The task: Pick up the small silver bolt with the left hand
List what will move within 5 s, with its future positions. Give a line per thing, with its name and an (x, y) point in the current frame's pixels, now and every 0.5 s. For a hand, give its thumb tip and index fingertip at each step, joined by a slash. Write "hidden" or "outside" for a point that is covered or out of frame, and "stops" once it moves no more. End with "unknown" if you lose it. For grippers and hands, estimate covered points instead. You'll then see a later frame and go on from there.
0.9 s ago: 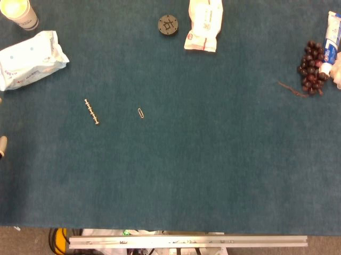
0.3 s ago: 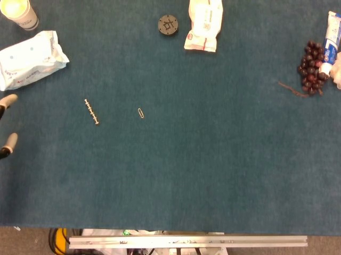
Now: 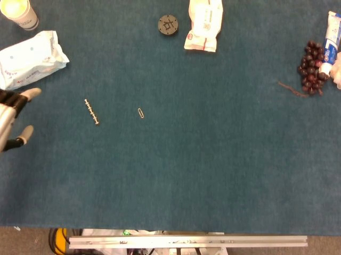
small silver bolt: (92, 112) (92, 112) (92, 112) (92, 112) (92, 112) (92, 112) (89, 115) (85, 119) (84, 120) (82, 122) (81, 124)
silver five-fingered robot hand: (30, 127)/(39, 91) (60, 121)/(79, 88) (71, 115)/(87, 94) (74, 114)/(88, 97) (78, 114)/(90, 100) (81, 114)/(92, 99) (75, 118)/(85, 106) (64, 125)/(73, 112) (69, 124)/(79, 109) (66, 130)/(75, 116) (66, 128)/(73, 114)

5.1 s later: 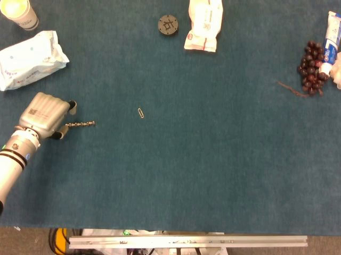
small silver bolt: (80, 124) (80, 124) (80, 124) (81, 123) (82, 121) (83, 122) (83, 122) (84, 121) (85, 121) (88, 116) (111, 113)
silver five-fingered robot hand: (67, 127)/(72, 113) (71, 130)/(73, 120) (73, 127)/(74, 118) (73, 124)/(74, 116) (74, 122)/(75, 114) (75, 124)/(76, 117) (76, 125)/(76, 119) (77, 124)/(77, 119) (78, 123)/(77, 118) (81, 119)/(80, 114) (102, 115)/(103, 110)

